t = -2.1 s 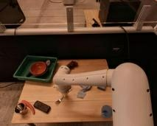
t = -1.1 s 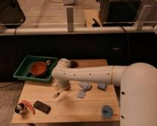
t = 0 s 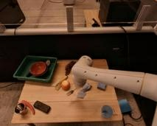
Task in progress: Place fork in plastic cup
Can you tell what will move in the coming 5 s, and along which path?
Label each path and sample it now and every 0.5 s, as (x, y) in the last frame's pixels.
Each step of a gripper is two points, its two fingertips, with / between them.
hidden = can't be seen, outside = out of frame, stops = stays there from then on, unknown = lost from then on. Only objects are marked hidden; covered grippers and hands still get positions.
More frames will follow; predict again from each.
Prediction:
metal fork: (75, 90) (84, 93) (89, 97) (94, 101) (98, 104) (99, 105) (100, 107) (103, 111) (105, 111) (109, 112) (109, 111)
robot's right gripper: (76, 87)/(75, 86) (86, 90)/(85, 89) (93, 94)/(92, 93) (97, 98)/(97, 97) (101, 101)/(101, 100) (103, 102)/(103, 101) (104, 104)/(103, 103) (107, 109)/(106, 107) (108, 109)/(108, 108) (113, 109)/(113, 108) (112, 108)/(112, 107)

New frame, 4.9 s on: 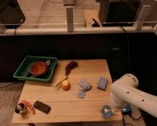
metal fork: (109, 111) (105, 110) (104, 110) (111, 114) (120, 120) hidden hidden hidden hidden hidden hidden
robot's right gripper: (113, 109)/(112, 107) (108, 108)/(107, 106) (109, 114)/(105, 101) (112, 119)/(105, 99) (112, 119)/(104, 99) (109, 115)/(101, 96) stops

